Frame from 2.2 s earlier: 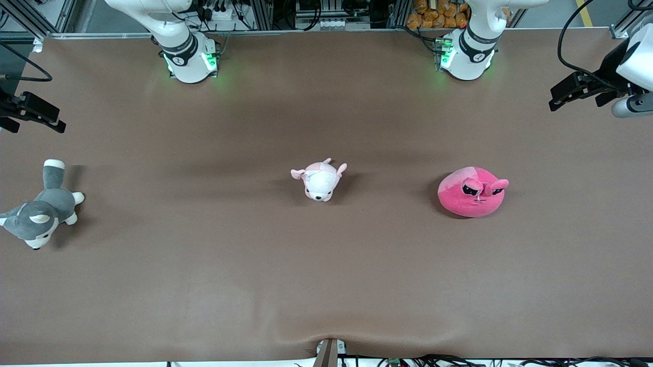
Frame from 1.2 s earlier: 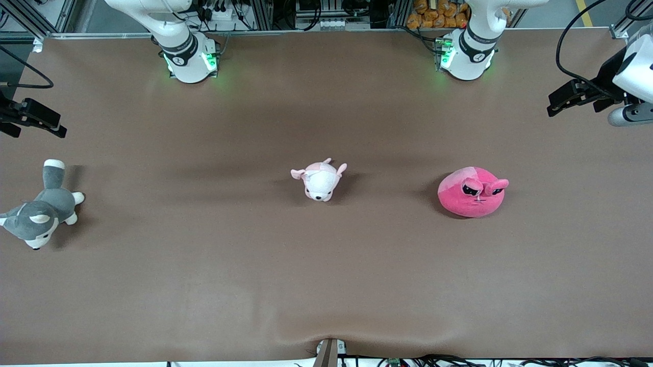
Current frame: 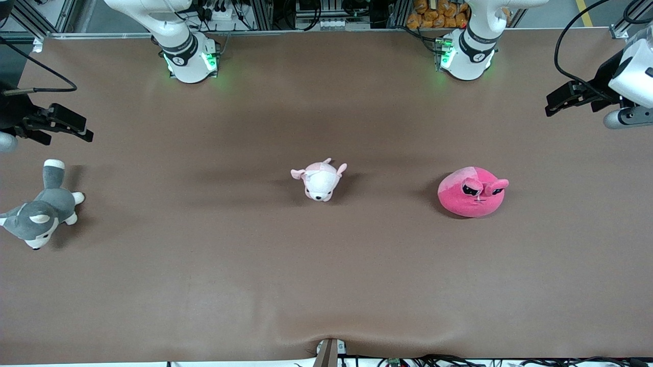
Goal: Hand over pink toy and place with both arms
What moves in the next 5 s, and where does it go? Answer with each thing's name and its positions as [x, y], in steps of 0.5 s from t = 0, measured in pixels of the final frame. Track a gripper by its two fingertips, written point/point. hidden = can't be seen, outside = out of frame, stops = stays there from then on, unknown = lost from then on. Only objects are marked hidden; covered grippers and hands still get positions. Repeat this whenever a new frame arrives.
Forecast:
robot's left gripper: [551, 115]/[594, 109] [550, 116]/[592, 110] [550, 126]/[592, 120] [550, 147]/[590, 140] [545, 161]/[583, 152] [536, 167]/[569, 150] [522, 177]/[548, 155] [507, 188]/[526, 162] [498, 196]/[510, 167] [503, 199]/[510, 169] [497, 198]/[504, 169]
robot's right gripper: [52, 141]/[91, 138] [76, 146]/[114, 141] [90, 147]/[127, 141] [92, 149]/[129, 143] [81, 166]/[117, 162] [67, 181]/[102, 179] [79, 193]/[114, 190] [137, 189]/[173, 179] [150, 187]/[185, 177] [149, 186]/[184, 176] [164, 174]/[198, 161]

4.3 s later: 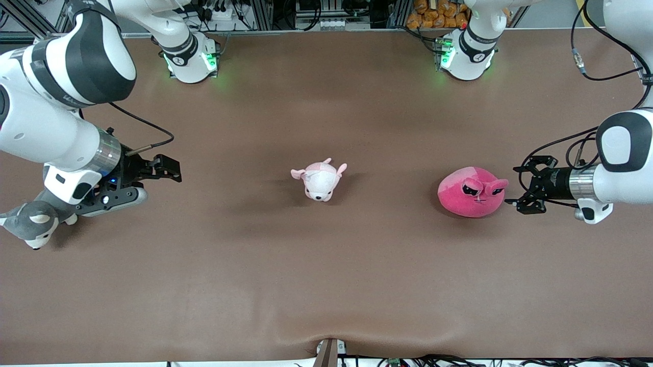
round bright pink plush toy: [472, 192] [472, 191] [472, 191] [472, 191] [479, 180] [434, 173] [397, 170] [369, 171] [354, 169] stops
robot's left gripper: [508, 199]/[516, 169] [500, 198]/[506, 169] [496, 196]/[501, 172] [495, 188]/[496, 184] [504, 176]/[505, 172] [461, 165]/[462, 161] [413, 159]/[413, 155] [383, 161]/[383, 157] [364, 156]/[364, 152] [353, 154]/[353, 150] [354, 154]/[353, 150]
robot's right gripper: [144, 188]/[179, 178] [160, 178]/[194, 166] [175, 171]/[207, 152] [219, 157]/[242, 128] [217, 126]/[236, 91] [223, 164]/[243, 128] [267, 148]/[282, 109] [300, 148]/[312, 111] [321, 162]/[332, 127] [323, 172]/[336, 139] [323, 173]/[335, 143]

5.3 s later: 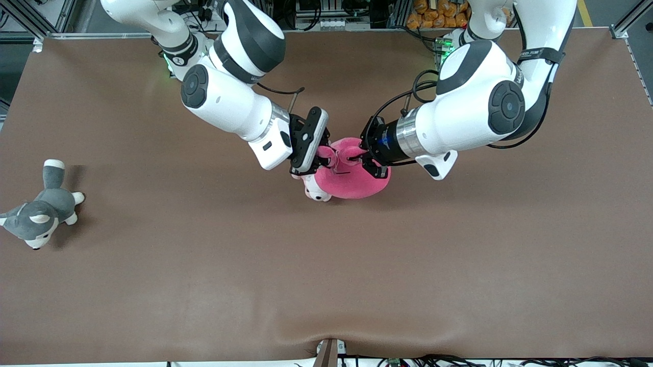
round bright pink plush toy: [352, 168] [325, 176] [284, 184] [199, 193] [151, 182] [156, 191] [151, 203] stops
robot's left gripper: [354, 155]/[354, 151] [365, 171]/[363, 149] [416, 198]/[417, 159] [451, 199]/[459, 163] [486, 184]/[505, 154] [503, 179]/[528, 153] [517, 176]/[549, 156] [520, 169]/[558, 157] [534, 156]/[575, 148] [526, 126]/[569, 117] [523, 122]/[565, 114]
robot's right gripper: [328, 166]/[333, 152] [326, 163]/[328, 159] [268, 179]/[269, 175] [175, 188]/[176, 184] [127, 179]/[128, 175] [136, 189]/[136, 185] [123, 210]/[125, 193] [91, 219]/[105, 190] [55, 198]/[88, 175] [49, 159]/[89, 146] [56, 125]/[94, 125]

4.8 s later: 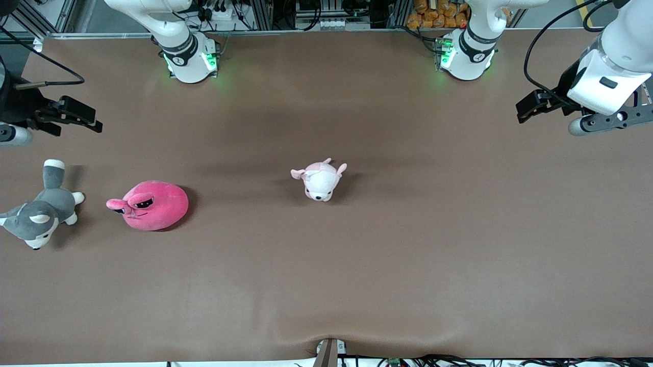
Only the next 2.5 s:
robot's left gripper: [523, 121]/[565, 113] [527, 120]/[568, 111] [520, 117]/[563, 112] [538, 117]/[581, 113] [540, 119]/[583, 117] [552, 118]/[597, 118]
robot's right gripper: [62, 132]/[100, 129] [52, 122]/[90, 123] [56, 125]/[94, 124] [47, 124]/[87, 124] stops

